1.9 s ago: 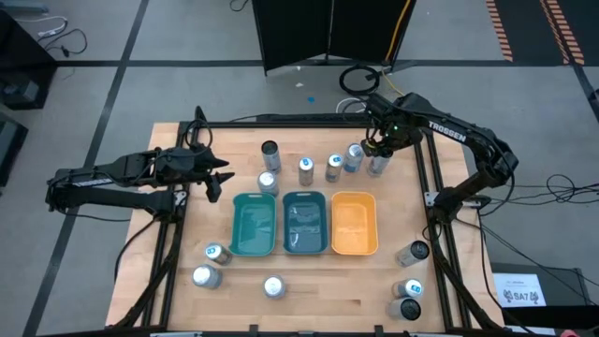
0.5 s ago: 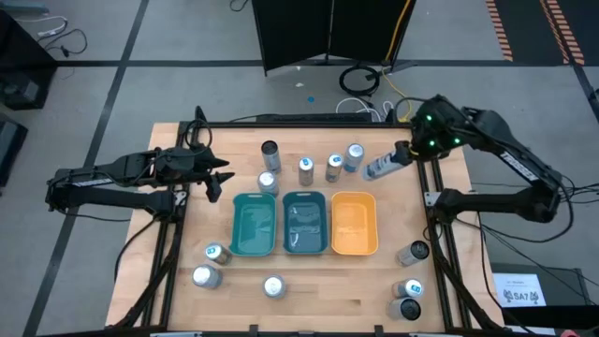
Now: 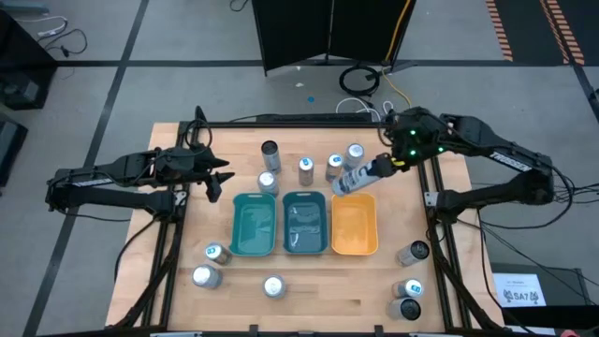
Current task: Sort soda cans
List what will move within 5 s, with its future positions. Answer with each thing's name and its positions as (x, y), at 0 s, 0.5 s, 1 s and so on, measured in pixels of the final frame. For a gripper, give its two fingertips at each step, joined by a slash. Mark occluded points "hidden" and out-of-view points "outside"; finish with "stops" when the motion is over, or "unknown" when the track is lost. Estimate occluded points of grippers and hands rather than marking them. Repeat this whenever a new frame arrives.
silver can with black top: (357, 179) (353, 183) (349, 192) (345, 199) (347, 203) stops
robot's right gripper: (367, 172)/(375, 169) (361, 185)/(373, 176) (349, 195)/(362, 186) (340, 203)/(352, 193) (338, 205)/(351, 195) (338, 206)/(353, 195) (337, 206)/(352, 194) (337, 197)/(353, 186) (352, 180)/(370, 171) (374, 179)/(391, 175) (371, 164)/(385, 156)

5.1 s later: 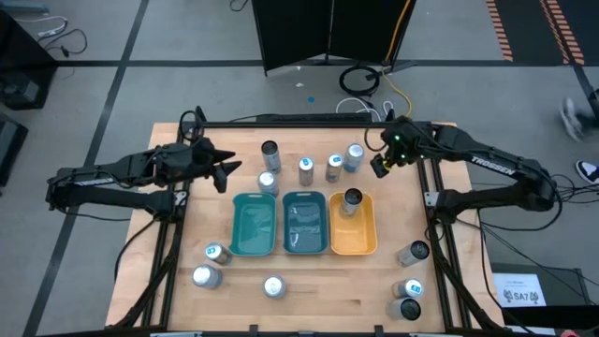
silver and light blue can: (268, 184) (268, 184) (268, 184) (268, 184) (268, 184) (268, 184) (266, 183) (256, 178) (250, 182) (248, 194) (246, 204)
robot's left gripper: (236, 154)/(242, 162) (238, 152)/(244, 161) (231, 144)/(244, 157) (248, 153)/(262, 163) (260, 161)/(277, 169) (259, 174)/(277, 183) (261, 178)/(276, 185) (249, 172)/(264, 179) (241, 171)/(256, 178) (239, 193)/(253, 201) (239, 200)/(254, 209)

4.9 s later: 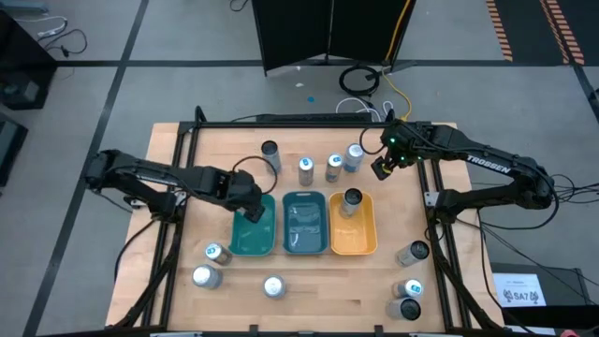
robot's left gripper: (240, 198)/(255, 208) (241, 200)/(257, 210) (240, 199)/(258, 211) (235, 200)/(253, 213) (233, 181)/(250, 197) (227, 157)/(246, 171) (223, 158)/(239, 169) (220, 151)/(236, 163) stops
robot's right gripper: (375, 166)/(389, 157) (375, 166)/(389, 157) (376, 166)/(389, 157) (379, 159)/(392, 151) (346, 156)/(354, 147) (317, 153)/(327, 141) (298, 163)/(309, 151) (298, 170)/(309, 159) (296, 168)/(308, 158) (294, 162)/(307, 153) (292, 161)/(304, 150)

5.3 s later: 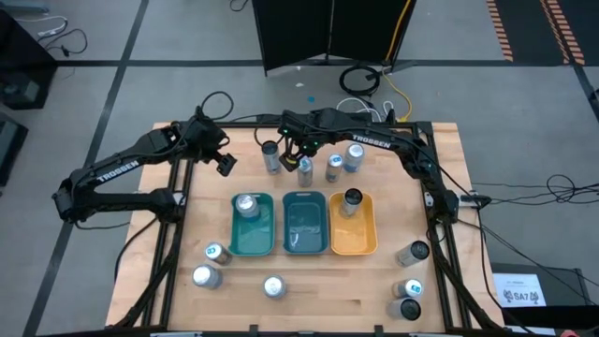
slim silver can with blue tab: (306, 171) (306, 171) (306, 171) (306, 169) (306, 168) (310, 200) (309, 204) (307, 208) stops
robot's right gripper: (290, 161)/(306, 148) (296, 167)/(313, 155) (298, 174)/(312, 162) (303, 167)/(312, 160) (308, 166)/(318, 157) (314, 202)/(321, 189) (313, 208)/(320, 196) (307, 209)/(315, 195) (308, 206)/(318, 192) (307, 199)/(319, 184) (311, 173)/(324, 157)

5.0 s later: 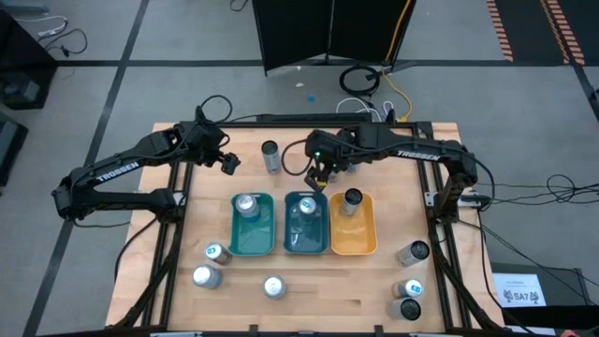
slim blue and red can: (334, 168) (334, 168) (334, 168) (334, 168) (333, 166) (326, 156) (307, 170) (321, 194) (320, 219) (314, 225) (314, 221)
robot's right gripper: (311, 173)/(324, 157) (310, 168)/(327, 150) (321, 154)/(341, 142) (327, 166)/(343, 152) (331, 168)/(340, 159) (331, 154)/(341, 146) (313, 170)/(321, 160) (318, 199)/(325, 187) (319, 221)/(325, 208) (313, 222)/(319, 209) (318, 217)/(324, 205)

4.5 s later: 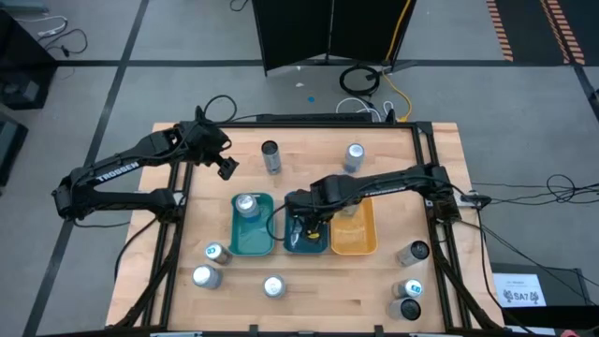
robot's right gripper: (313, 222)/(319, 209) (318, 217)/(324, 205) (313, 221)/(321, 207) (313, 223)/(320, 208) (313, 222)/(320, 208) (313, 223)/(321, 206) (311, 213)/(318, 194) (315, 193)/(323, 174) (339, 159)/(353, 144) (346, 141)/(361, 137) (340, 139)/(355, 135)

